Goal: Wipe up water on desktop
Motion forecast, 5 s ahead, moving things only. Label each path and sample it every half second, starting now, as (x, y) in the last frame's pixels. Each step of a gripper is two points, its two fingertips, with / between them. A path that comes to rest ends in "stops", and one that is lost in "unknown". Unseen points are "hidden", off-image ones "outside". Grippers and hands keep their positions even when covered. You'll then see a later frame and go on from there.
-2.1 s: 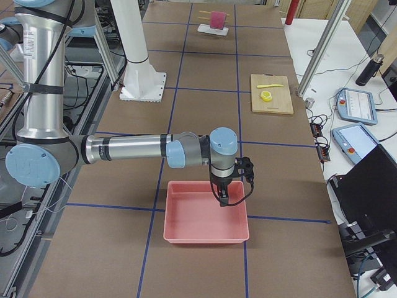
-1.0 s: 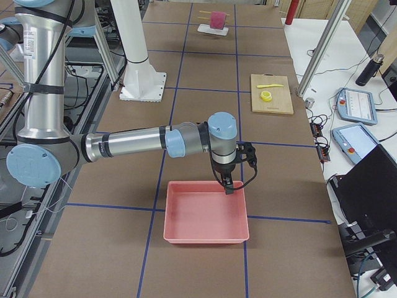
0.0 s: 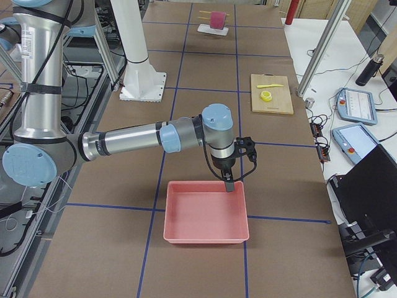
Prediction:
robot's left gripper: outside outside (228, 2)/(226, 6) (227, 9)/(225, 12) (226, 11)/(224, 14) (225, 13)/(224, 15) (224, 14)/(223, 15) (223, 14)/(222, 16) (222, 15)/(221, 15) (221, 15)/(221, 15) (224, 11)/(224, 11)

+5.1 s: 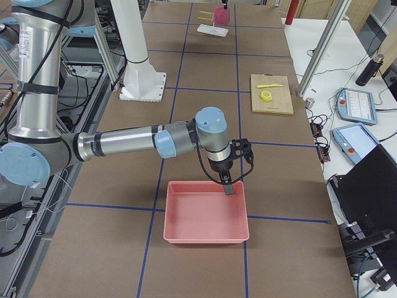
pink cloth: (221, 16) (233, 10) (238, 11) (238, 22) (237, 34) (229, 45) (226, 51) (224, 53) stops
robot's left gripper: (225, 10)/(225, 10) (235, 3)/(235, 3) (241, 2)/(241, 2) (242, 13)/(242, 13) (240, 27)/(240, 26) (234, 37)/(234, 37) (229, 44)/(229, 43) stops
robot's right gripper: (224, 174)/(230, 193) (228, 164)/(235, 183) (233, 143)/(245, 158) (234, 118)/(248, 129) (230, 89)/(244, 97) (224, 74)/(237, 80) (217, 69)/(230, 74) (211, 66)/(223, 71) (210, 65)/(221, 70) (215, 66)/(221, 69) (215, 66)/(221, 68)

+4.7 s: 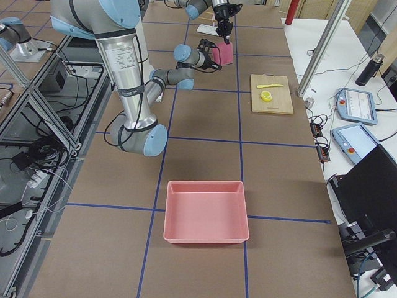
pink cloth: (223, 54) (222, 54) (222, 55) (221, 55) (221, 56) (222, 57) (226, 73) (230, 83) (234, 88) (239, 94) (234, 112)
robot's left gripper: (227, 45)/(227, 45) (227, 45)/(227, 45) (226, 46)/(226, 46) (225, 47)/(225, 47) (225, 47)/(225, 47) (224, 48)/(228, 46) (228, 40)/(233, 39) (237, 27)/(237, 30) (241, 3)/(237, 10) outside outside
robot's right gripper: (215, 66)/(221, 68) (215, 66)/(221, 69) (216, 66)/(222, 68) (219, 67)/(220, 68) (220, 68)/(221, 68) (223, 67)/(223, 68) (229, 68)/(229, 68) (238, 73)/(239, 73) (244, 79)/(245, 79) (246, 89)/(246, 89) (237, 104)/(237, 104)

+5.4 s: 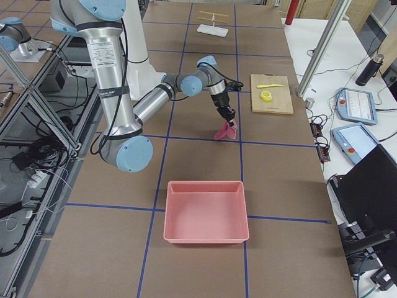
pink cloth: (227, 131) (229, 134) (222, 116) (214, 97) (212, 91) (212, 109) (212, 130) (213, 132) (213, 115) (213, 99) (214, 85)
robot's right gripper: (232, 125)/(232, 125) (235, 133)/(235, 133) (228, 117)/(228, 117) (216, 92)/(216, 92) (211, 89)/(211, 89) (207, 109)/(207, 109) (212, 138)/(212, 138) (211, 143)/(211, 143) (208, 115)/(209, 115) (210, 93)/(210, 94) (211, 79)/(211, 79)

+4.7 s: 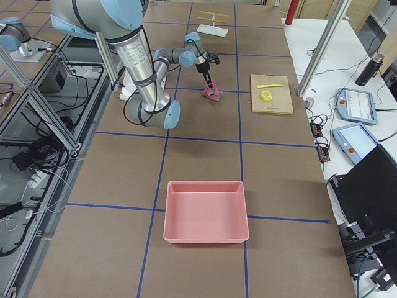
pink cloth: (213, 92) (213, 90) (208, 104) (206, 117) (205, 130) (204, 130) (203, 106) (205, 88) (209, 81) (217, 90) (225, 106)
robot's right gripper: (211, 87)/(211, 87) (210, 82)/(210, 83) (203, 104)/(204, 104) (205, 134)/(205, 134) (207, 147)/(207, 148) (207, 123)/(207, 124) (205, 96)/(205, 96) (208, 79)/(208, 79) (211, 74)/(211, 75) (217, 80)/(217, 80) (227, 94)/(228, 95)

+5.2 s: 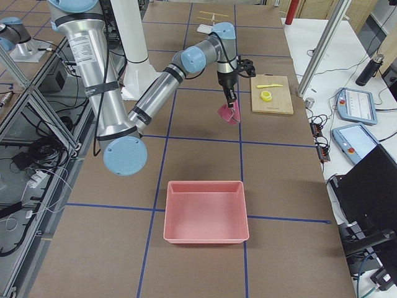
pink cloth: (230, 113) (208, 144) (187, 176) (179, 198) (183, 212) (185, 222) stops
robot's right gripper: (230, 105)/(230, 105) (217, 145)/(218, 146) (179, 181)/(179, 182) (167, 202)/(167, 203) (168, 208)/(168, 209) (174, 197)/(176, 213) (175, 193)/(179, 215) (179, 197)/(183, 219) (196, 189)/(197, 211) (199, 185)/(201, 206) (200, 184)/(202, 205)

